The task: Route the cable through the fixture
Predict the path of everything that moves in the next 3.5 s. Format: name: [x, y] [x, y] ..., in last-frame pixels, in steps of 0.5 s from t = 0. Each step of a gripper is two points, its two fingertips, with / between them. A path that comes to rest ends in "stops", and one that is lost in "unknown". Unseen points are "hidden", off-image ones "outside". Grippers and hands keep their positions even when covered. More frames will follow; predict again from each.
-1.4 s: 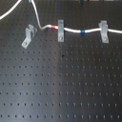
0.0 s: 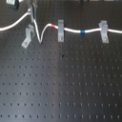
white cable: [48, 25] [49, 25] [50, 25] [52, 25] [53, 25] stops
robot gripper: [33, 22]/[35, 19] [32, 25]/[34, 21] [30, 26]/[32, 22] [27, 25]/[29, 22] [24, 23]/[25, 21] [24, 25]/[26, 22] [24, 26]/[25, 23] [22, 26]/[24, 24]

